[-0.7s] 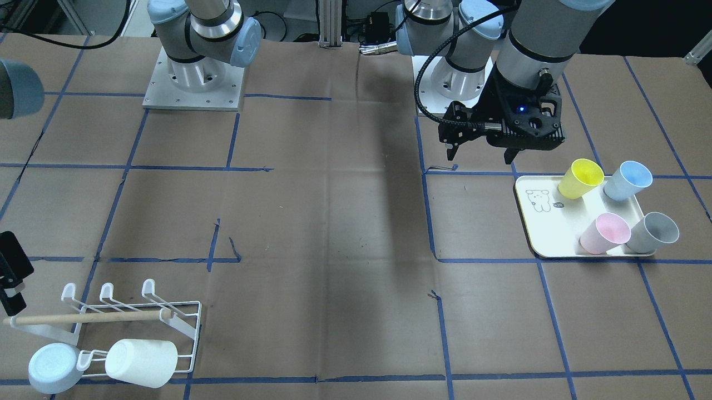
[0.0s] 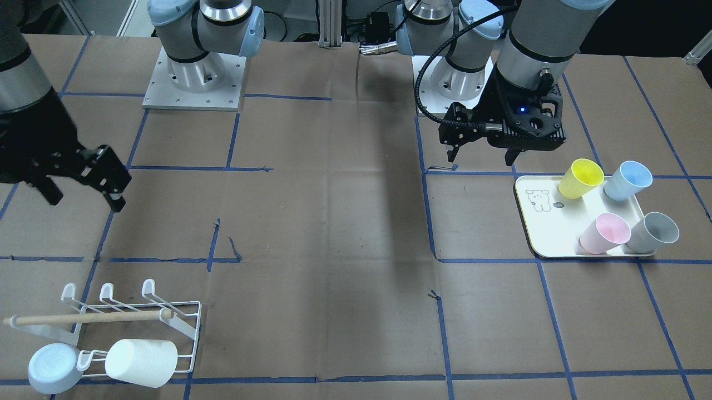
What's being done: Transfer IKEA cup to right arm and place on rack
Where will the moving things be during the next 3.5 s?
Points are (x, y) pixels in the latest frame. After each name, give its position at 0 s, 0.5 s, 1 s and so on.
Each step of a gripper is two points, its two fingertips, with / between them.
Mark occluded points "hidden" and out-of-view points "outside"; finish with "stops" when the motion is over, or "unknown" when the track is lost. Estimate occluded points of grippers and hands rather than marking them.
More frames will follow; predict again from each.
robot's right gripper: (120, 210)/(62, 204) (180, 141)/(126, 136) (212, 134)/(160, 133) (218, 139)/(165, 139) (216, 143)/(162, 142) stops

